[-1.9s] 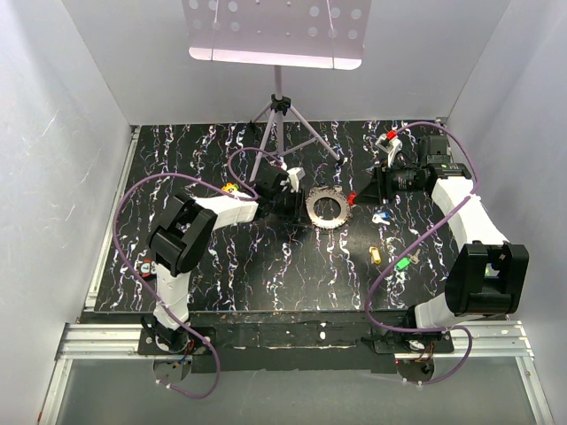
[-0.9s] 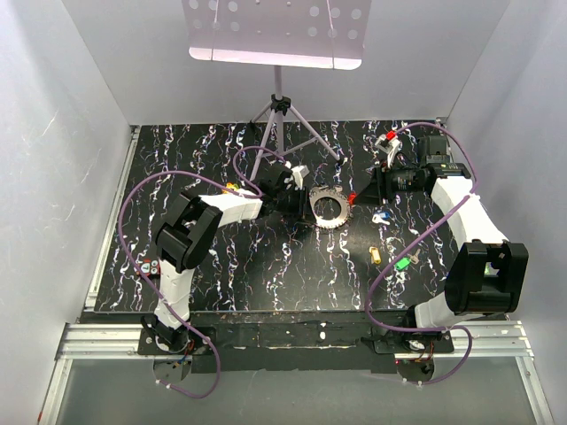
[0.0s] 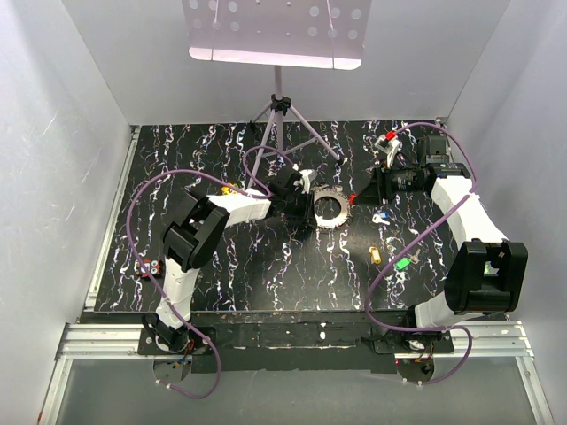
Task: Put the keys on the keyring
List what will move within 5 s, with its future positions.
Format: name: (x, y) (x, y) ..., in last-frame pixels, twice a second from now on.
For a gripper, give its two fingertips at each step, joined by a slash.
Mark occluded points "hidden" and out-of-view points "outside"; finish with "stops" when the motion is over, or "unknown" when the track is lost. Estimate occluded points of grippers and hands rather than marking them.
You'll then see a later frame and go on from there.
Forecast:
large metal keyring disc: (328, 208) (314, 222) (300, 237) (284, 252) (289, 258) (300, 261) (303, 266) (304, 267) (303, 267) (303, 270) (303, 274)
key with red tag: (352, 197) (333, 219) (314, 240) (292, 270) (290, 284) (299, 285) (301, 290) stops
robot's left gripper: (312, 225)/(316, 225) (312, 226)/(314, 226) (293, 218)/(294, 219) (276, 234)/(277, 236) (290, 233)/(290, 235) (302, 241)/(303, 243) (303, 245)/(304, 247) stops
robot's right gripper: (353, 200)/(358, 195) (353, 200)/(358, 195) (353, 200)/(358, 195) (335, 211)/(338, 202) (319, 242)/(319, 231) (321, 258)/(315, 243) (317, 254)/(312, 240) (310, 247)/(308, 240) (308, 250)/(305, 239) (306, 249)/(304, 244) (305, 250)/(305, 250)

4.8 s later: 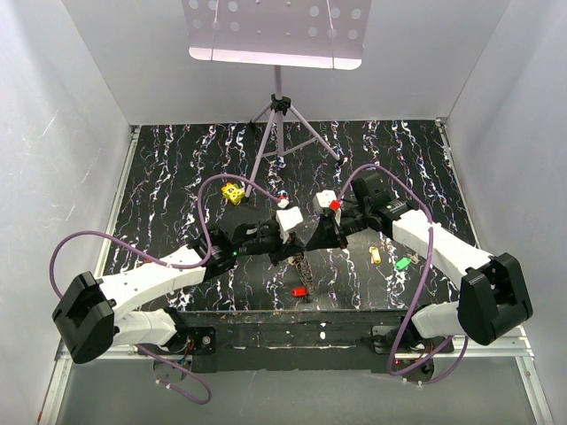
key with red tag: (299, 291) (296, 296) (295, 299) (295, 299) (295, 299) (298, 301) (299, 301) (295, 303) (286, 305) stops
robot's left gripper: (304, 246)/(305, 248) (300, 244)/(305, 255) (278, 244)/(289, 266) (285, 252)/(293, 270) (291, 256)/(294, 264) (294, 257)/(297, 265) (295, 259)/(298, 267) (282, 258)/(286, 266) (287, 264)/(289, 267) (290, 263)/(292, 265) (295, 259)/(297, 261)
robot's right gripper: (305, 248)/(305, 248) (305, 253)/(305, 253) (303, 259)/(303, 259) (300, 260)/(300, 260) (302, 264)/(302, 264) (301, 265)/(301, 265) (299, 264)/(299, 264) (298, 259)/(298, 259) stops

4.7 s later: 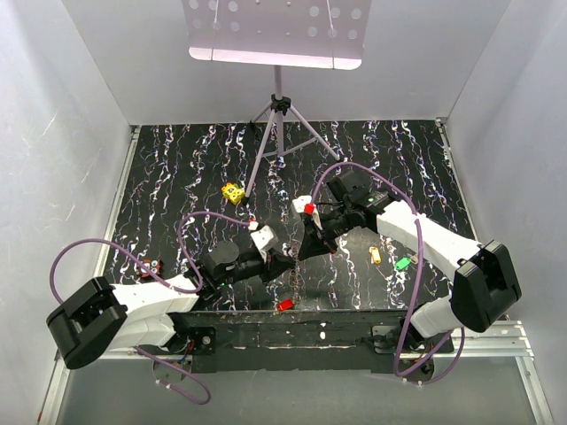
key with red tag: (286, 305) (286, 304) (287, 304) (288, 304) (287, 305) (289, 304) (290, 304) (290, 304) (290, 303) (292, 300) (293, 292)
robot's left gripper: (294, 261)/(295, 263) (294, 254)/(296, 257) (280, 244)/(286, 253) (287, 250)/(295, 270) (293, 252)/(299, 266) (297, 256)/(299, 262) (298, 257)/(299, 261) (298, 258)/(299, 259) (295, 257)/(296, 259) (294, 254)/(294, 256) (293, 244)/(294, 246)
robot's right gripper: (298, 257)/(298, 257) (298, 257)/(298, 257) (299, 253)/(299, 253) (300, 258)/(300, 258) (300, 259)/(300, 259) (300, 259)/(300, 259) (300, 259)/(300, 259) (301, 258)/(301, 256) (310, 252)/(307, 243) (317, 244)/(314, 235) (329, 234)/(328, 225)

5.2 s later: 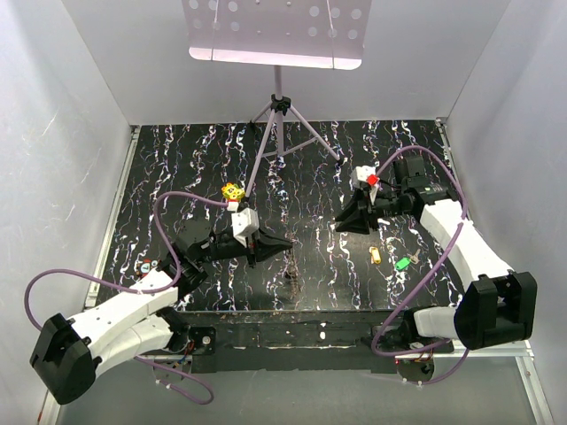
key with red tag: (294, 289) (292, 285) (289, 284) (293, 287) (289, 288) (283, 289) (287, 290) stops
robot's right gripper: (335, 228)/(335, 220) (346, 225)/(347, 215) (349, 233)/(351, 222) (363, 236)/(368, 222) (370, 232)/(380, 220) (376, 234)/(388, 229) (377, 235)/(384, 235) (374, 240)/(381, 240) stops

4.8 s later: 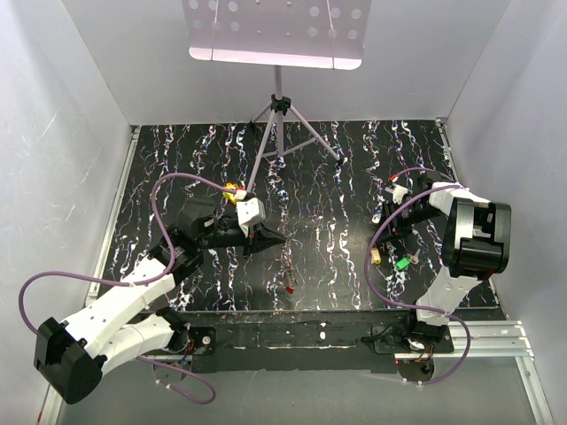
key with yellow tag: (375, 254) (375, 254) (375, 254) (375, 254) (375, 254) (375, 254) (375, 254) (375, 254) (374, 255) (373, 253) (366, 228)
robot's right gripper: (373, 240)/(378, 241) (373, 238)/(378, 240) (374, 237)/(378, 239) (374, 230)/(379, 231) (373, 227)/(384, 227) (374, 237)/(382, 238) (372, 243)/(378, 244) (372, 245)/(375, 246) (372, 247)/(373, 247) (372, 244)/(372, 244) (369, 223)/(369, 223)

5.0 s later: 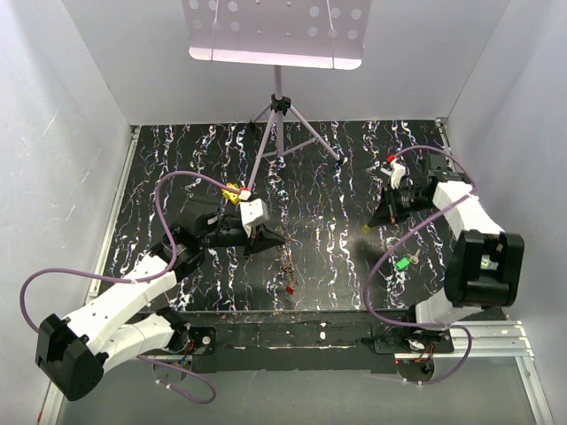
large metal keyring disc: (287, 263) (290, 256) (293, 262) (295, 266) (300, 268) stops
key with red tag: (290, 290) (288, 285) (291, 286) (293, 286) (300, 290) stops
key with yellow tag: (366, 228) (374, 199) (352, 247) (332, 247) (321, 247) (315, 248) (310, 249) stops
robot's left gripper: (285, 239)/(285, 241) (286, 230)/(287, 232) (294, 238)/(294, 240) (296, 245)/(297, 247) (298, 242)/(298, 244) (298, 244)/(299, 246) stops
robot's right gripper: (369, 224)/(369, 224) (377, 190)/(377, 190) (353, 239)/(353, 239) (330, 243)/(330, 243) (322, 245)/(322, 245) (316, 242)/(316, 242) (311, 245)/(311, 245) stops

